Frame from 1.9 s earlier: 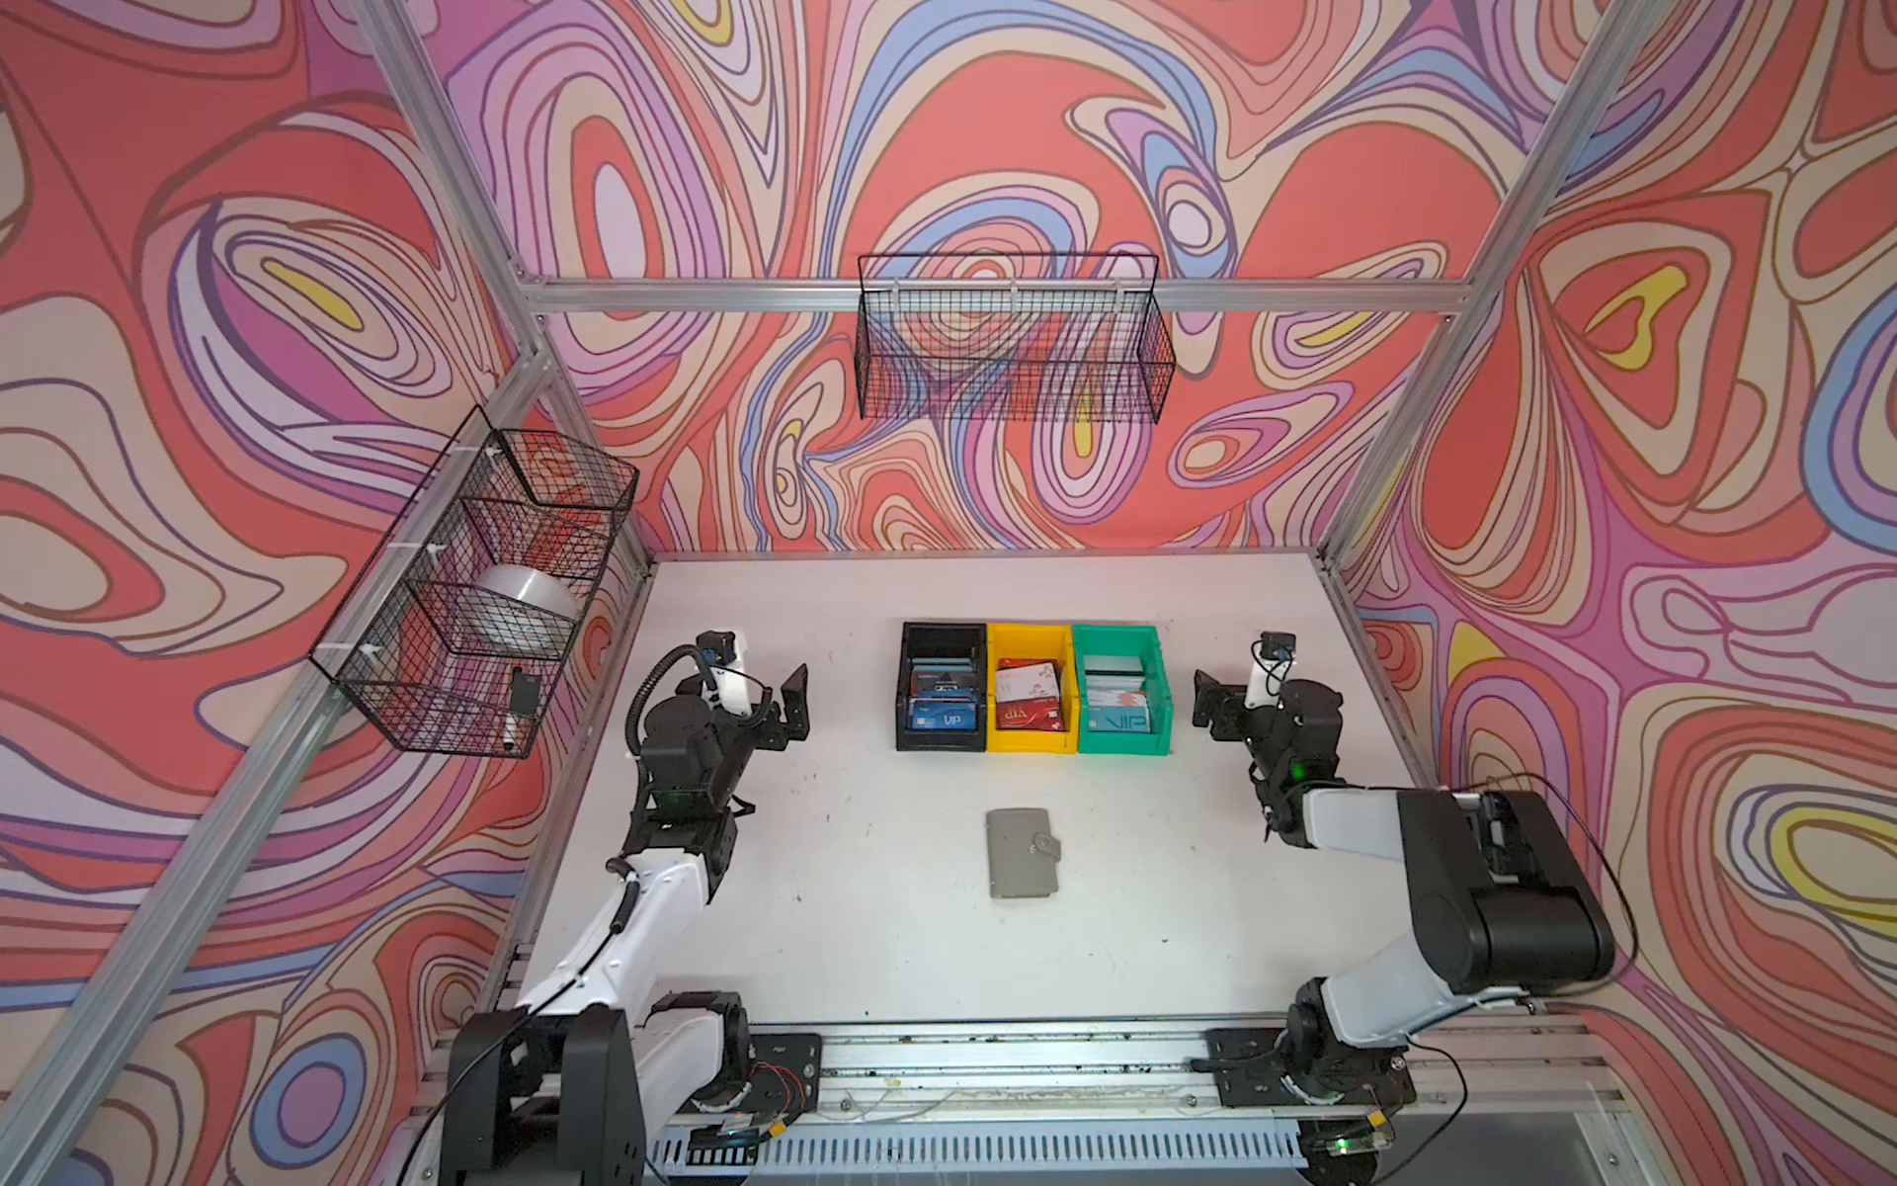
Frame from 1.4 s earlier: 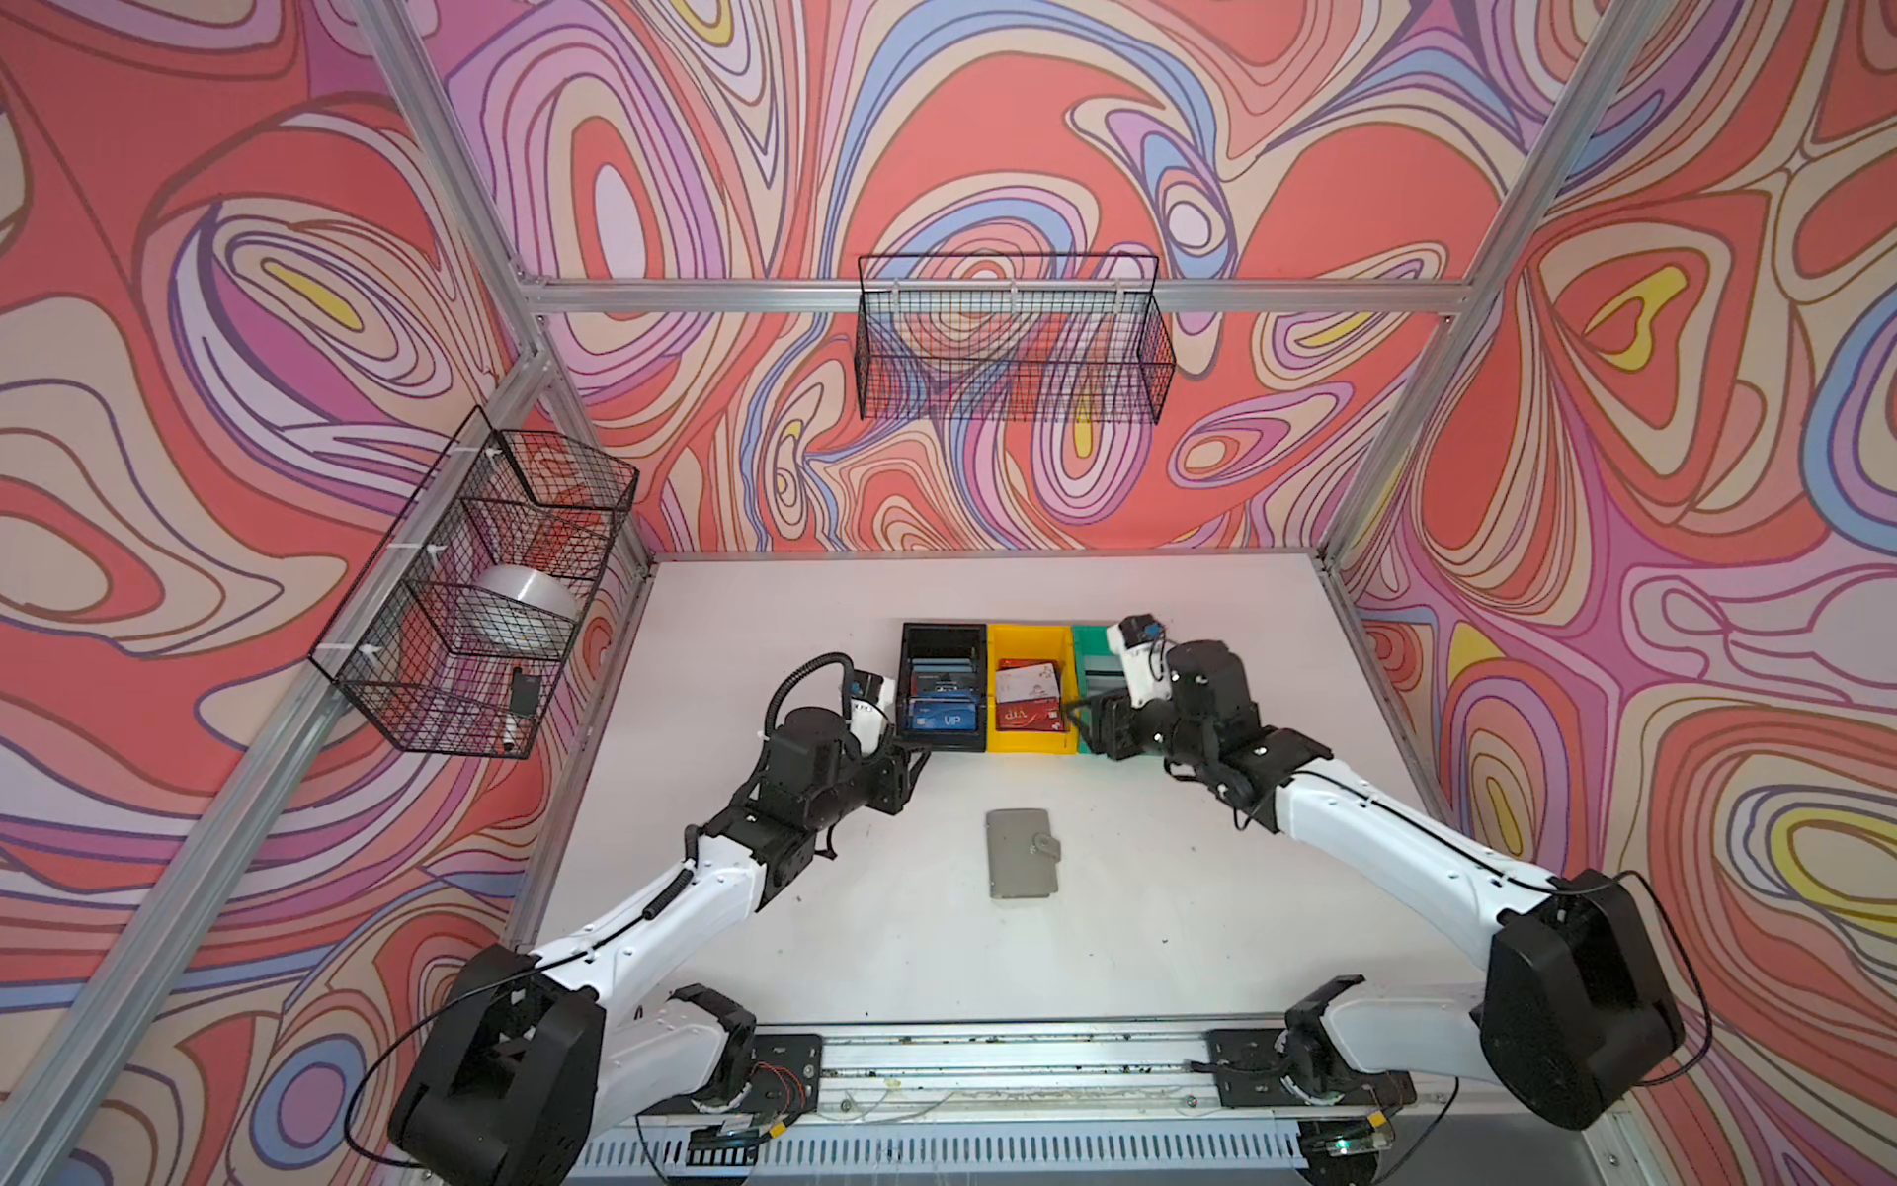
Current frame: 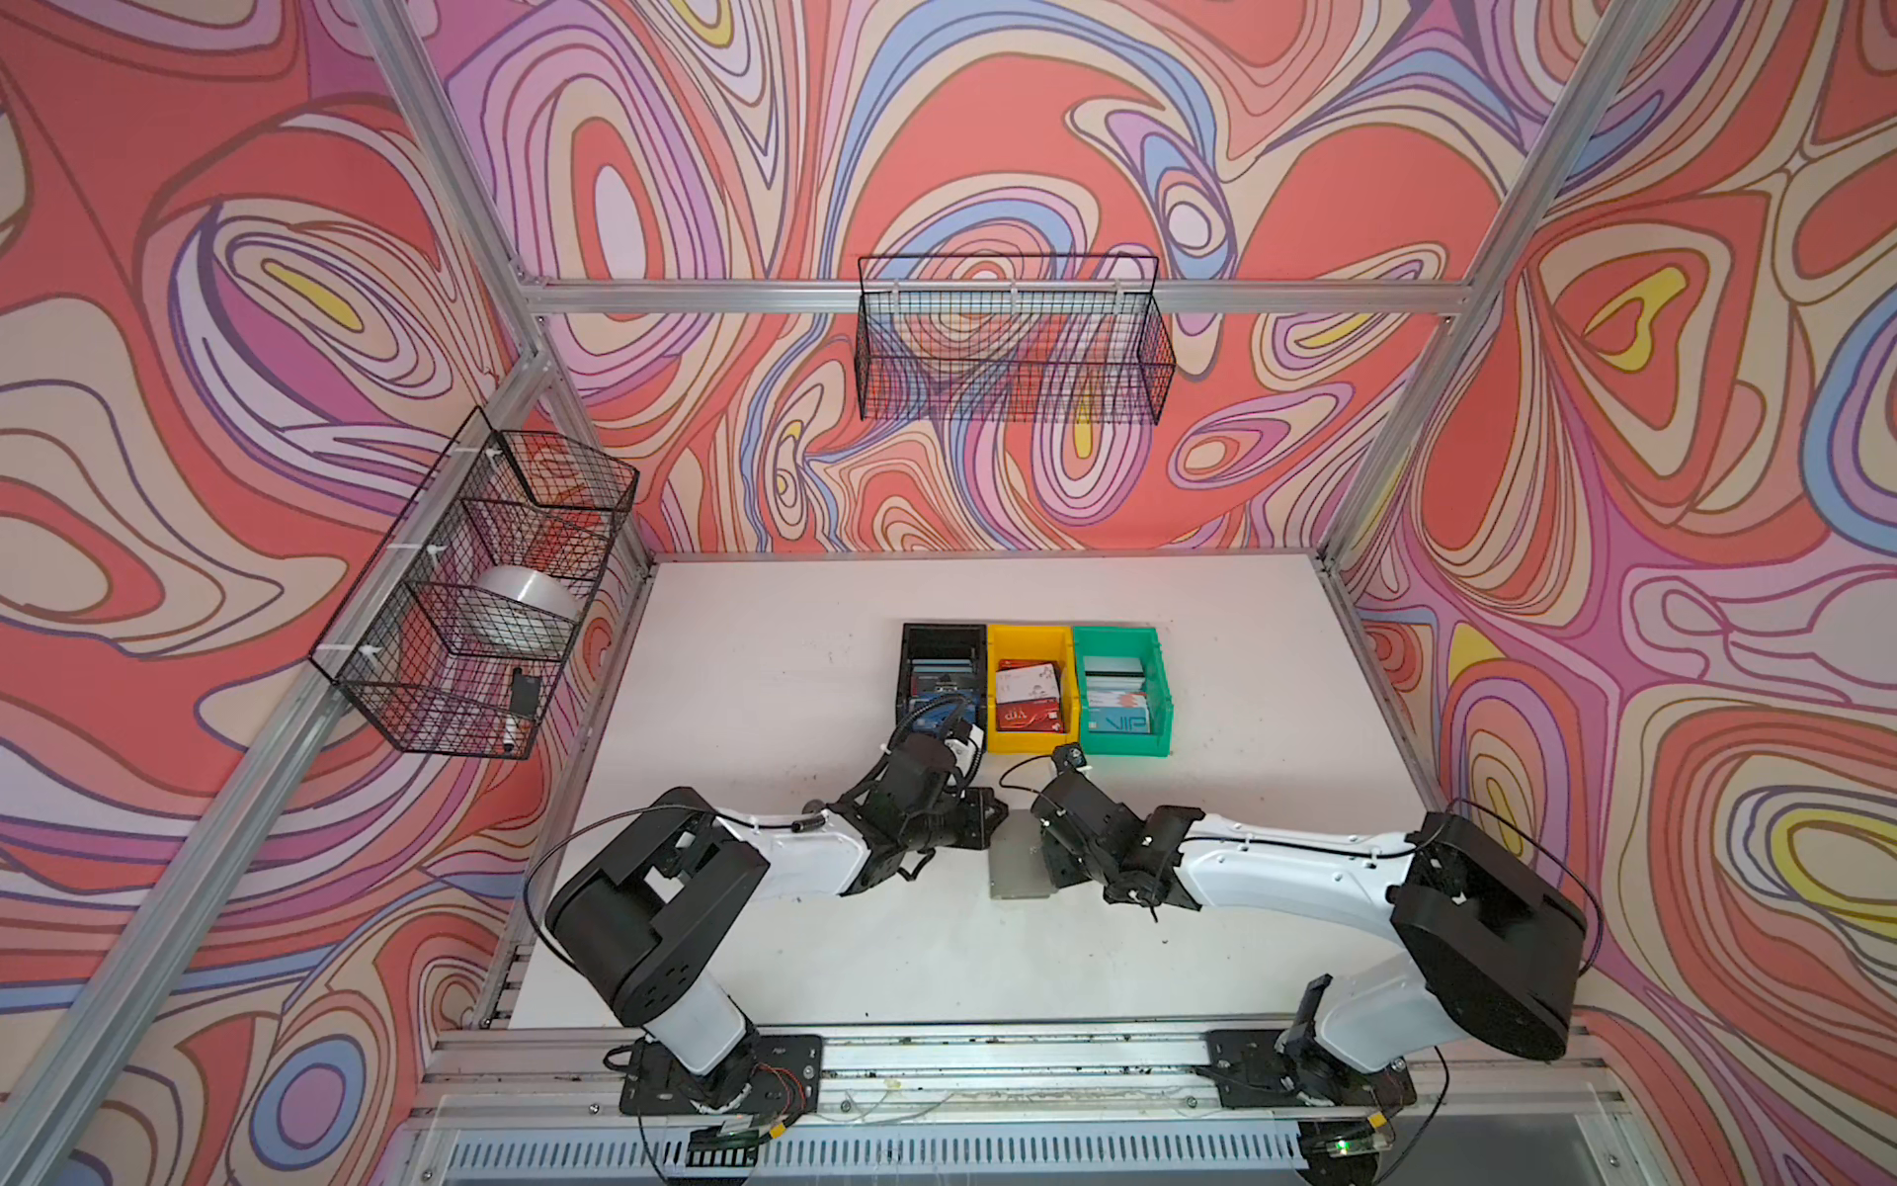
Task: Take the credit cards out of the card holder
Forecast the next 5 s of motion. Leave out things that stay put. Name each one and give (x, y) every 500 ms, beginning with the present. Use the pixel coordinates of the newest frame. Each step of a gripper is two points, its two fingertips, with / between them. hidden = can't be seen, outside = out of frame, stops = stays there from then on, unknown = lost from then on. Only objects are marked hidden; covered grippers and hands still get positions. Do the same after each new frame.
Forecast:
robot's left gripper: (1007, 810)/(1009, 810) (1005, 822)/(1006, 822) (997, 823)/(998, 823) (972, 856)/(972, 856) (990, 847)/(990, 847) (993, 846)/(993, 846) (975, 853)/(975, 853) (944, 822)/(944, 822) (973, 814)/(973, 814) (974, 824)/(974, 824) (967, 841)/(967, 841)
robot's right gripper: (1049, 841)/(1079, 833) (1063, 841)/(1089, 836) (1057, 847)/(1080, 843) (1047, 846)/(1070, 842) (1044, 846)/(1067, 842) (1033, 835)/(1056, 830) (1013, 840)/(1035, 834) (981, 842)/(1001, 836) (971, 853)/(990, 847) (987, 855)/(1006, 849) (1006, 850)/(1026, 845)

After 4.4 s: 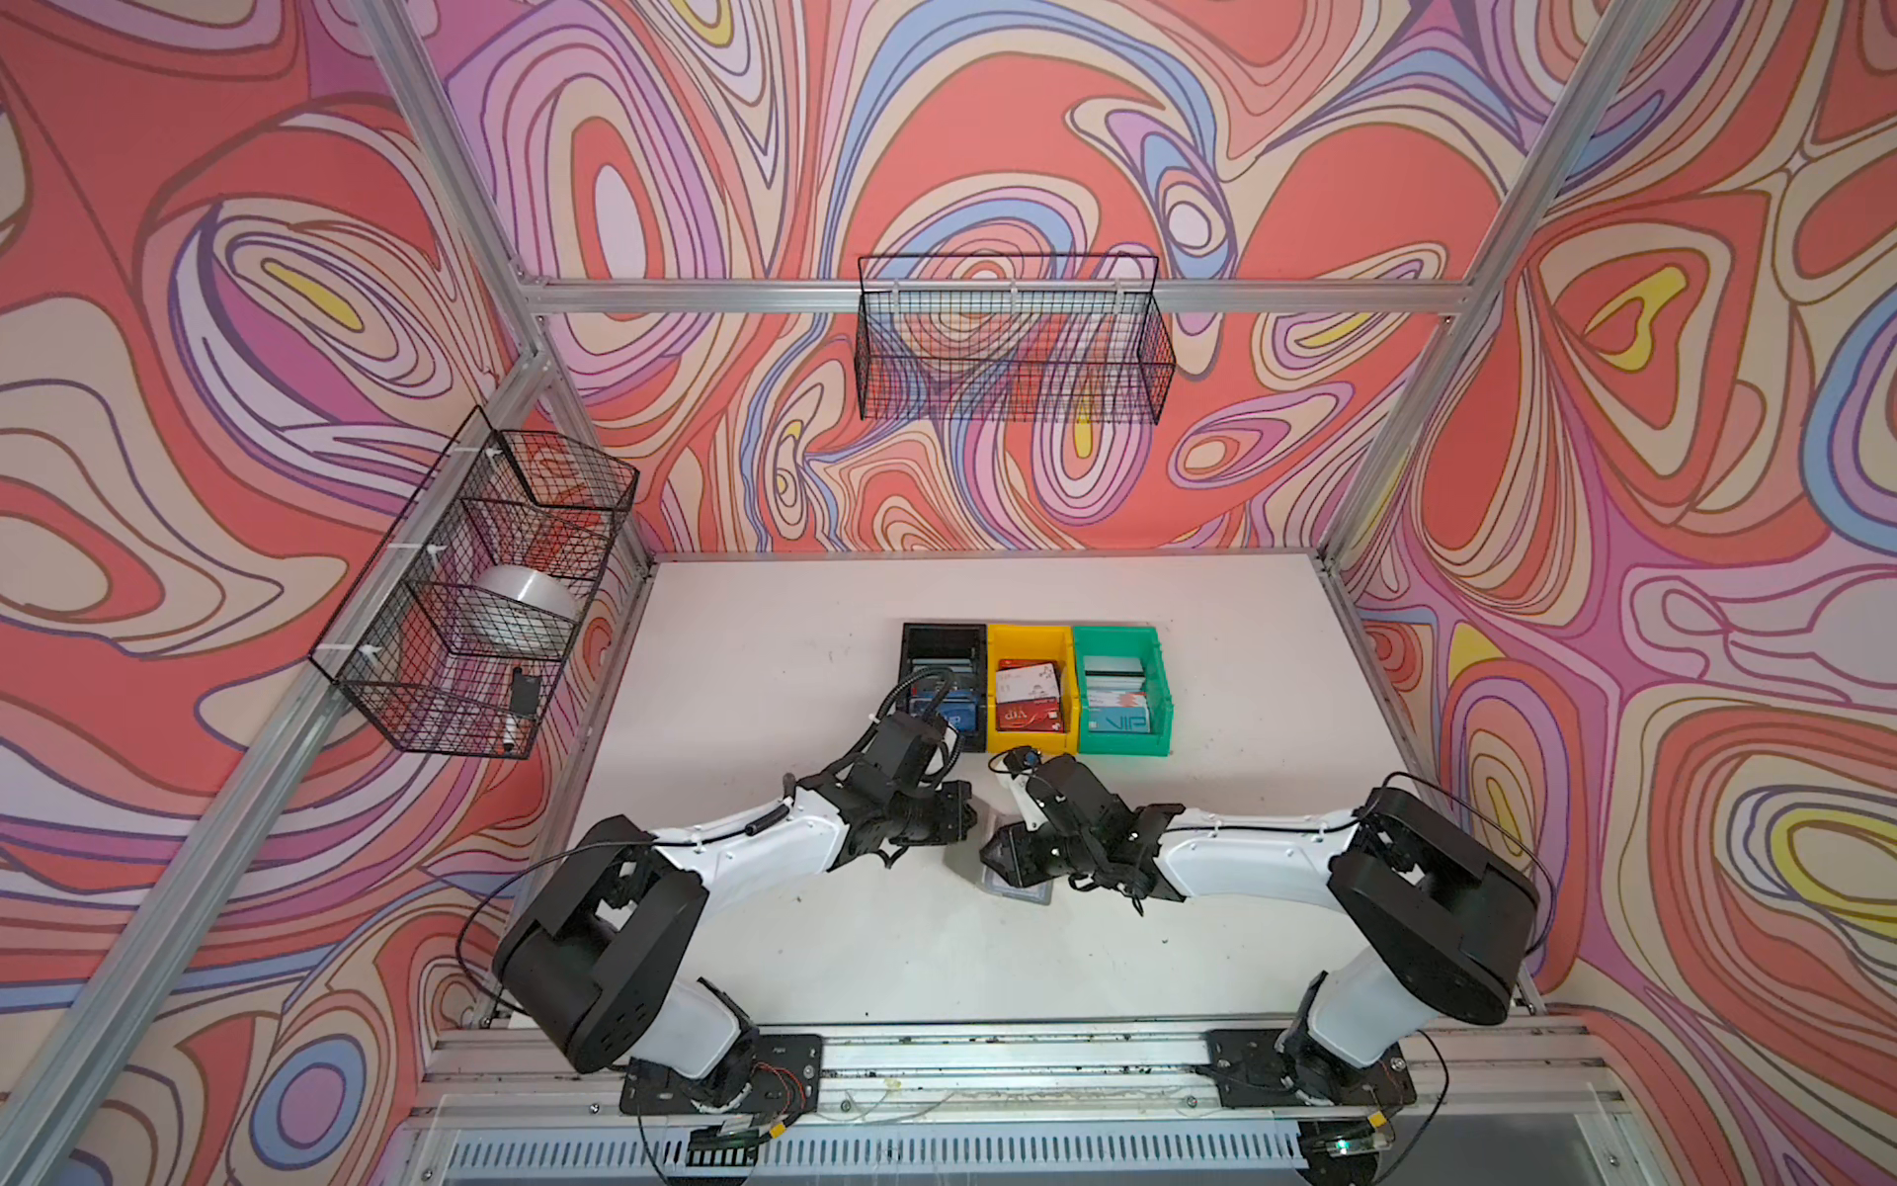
robot's left gripper: (975, 818)/(975, 818) (968, 839)/(968, 839) (966, 847)/(966, 847) (997, 835)/(1001, 834) (987, 848)/(1001, 845) stops
robot's right gripper: (982, 855)/(1002, 850) (1004, 850)/(1025, 845) (1027, 854)/(1046, 851) (1025, 854)/(1042, 851) (1025, 854)/(1042, 851) (1019, 851)/(1036, 848) (1022, 848)/(1039, 845) (1024, 847)/(1040, 845) (1028, 818)/(1046, 815) (1021, 800)/(1036, 801) (1010, 833)/(1024, 835)

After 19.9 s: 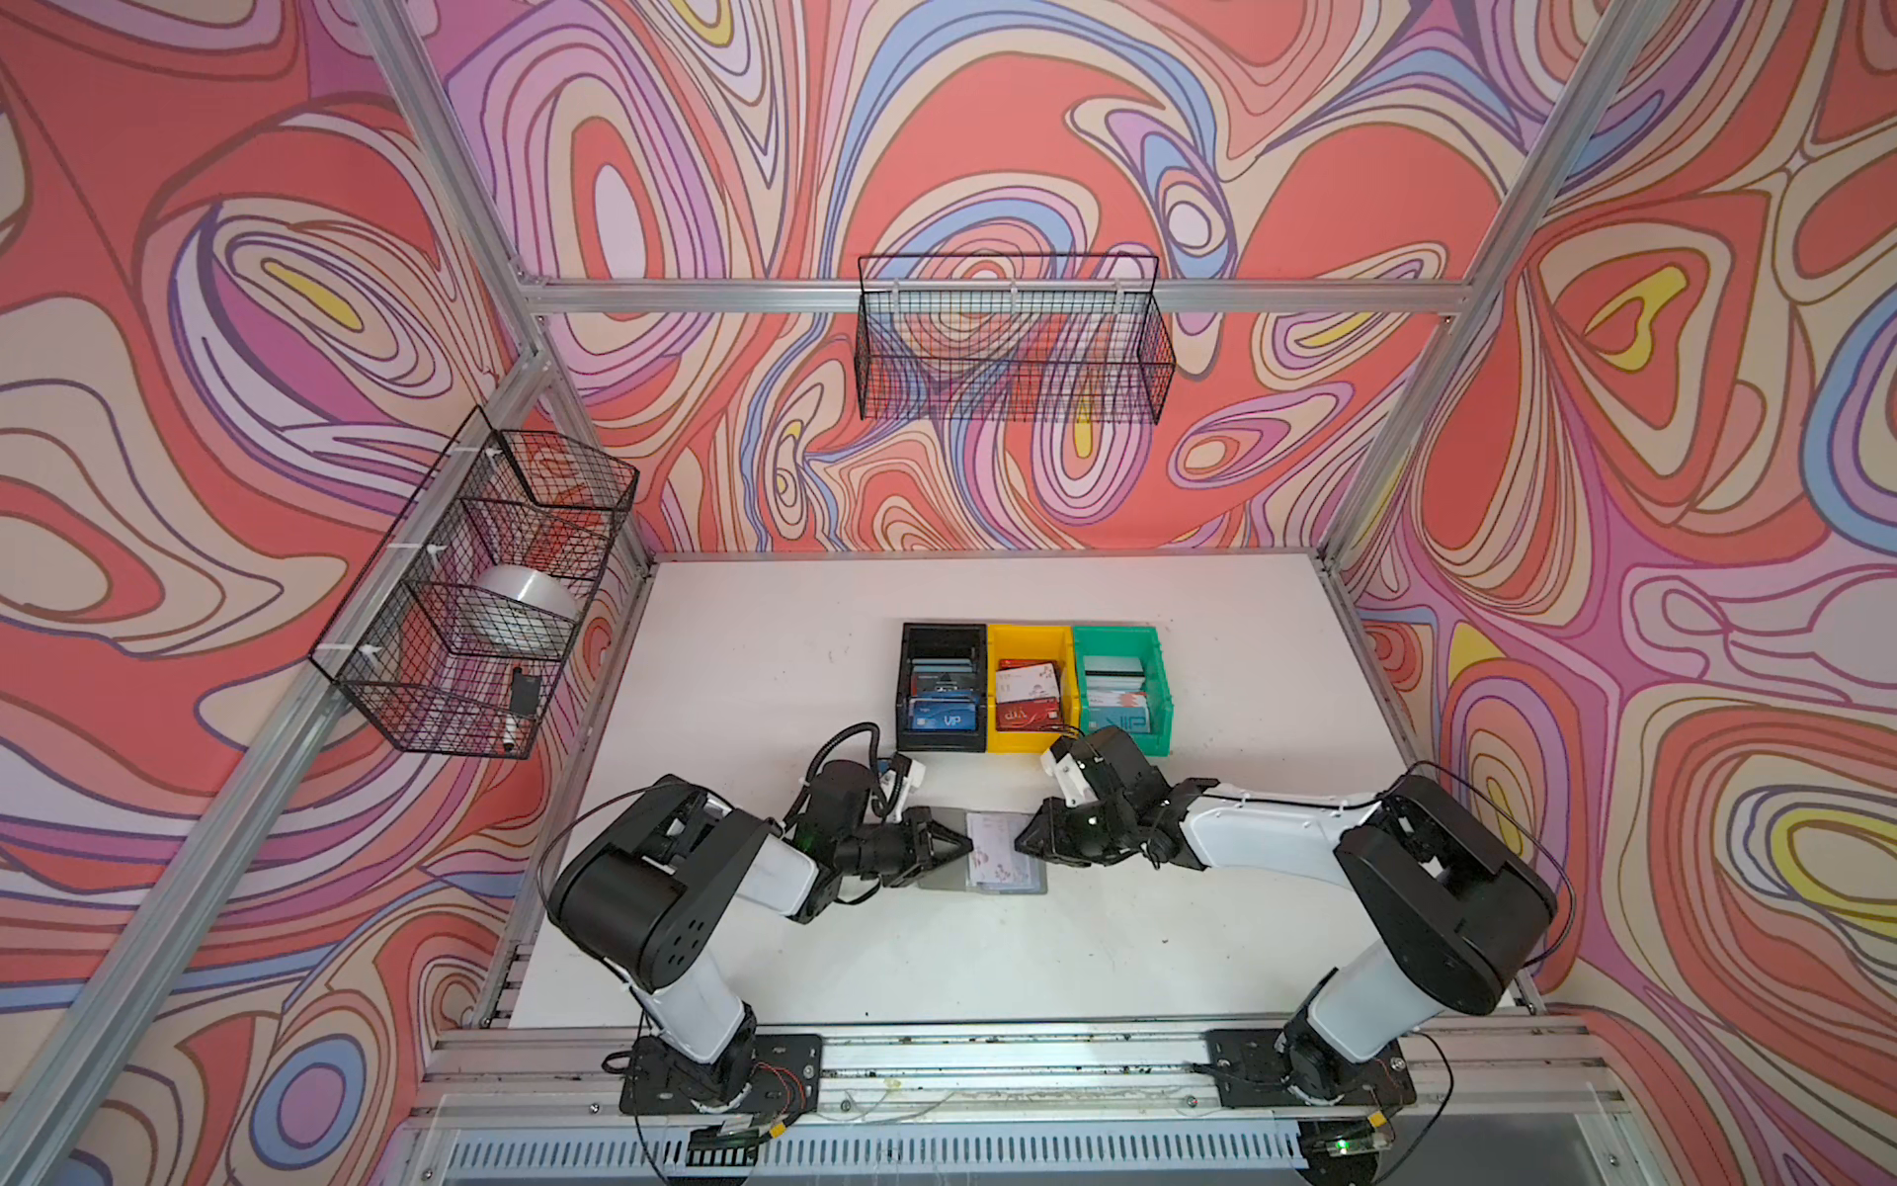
pale pink credit card: (993, 848) (992, 830) (991, 812) (990, 795) (992, 785) (991, 778) (1003, 749) (1037, 698) (1057, 669) (1043, 668) (1033, 672)
robot's left gripper: (971, 847)/(971, 847) (958, 842)/(958, 842) (960, 830)/(960, 830) (969, 794)/(969, 794) (972, 783)/(972, 783) (968, 792)/(970, 789) (954, 802)/(962, 797) (935, 804)/(945, 799) (935, 808)/(944, 802) (938, 790)/(947, 785) (937, 789)/(945, 783)
robot's right gripper: (1017, 845)/(1027, 847) (1019, 847)/(1030, 849) (1018, 836)/(1029, 837) (1015, 800)/(1024, 804) (1004, 787)/(1011, 791) (1003, 780)/(1003, 780) (1011, 737)/(1011, 737) (1044, 657)/(1044, 657) (1070, 667)/(1070, 666) (1055, 661)/(1055, 660) (1044, 661)/(1044, 661)

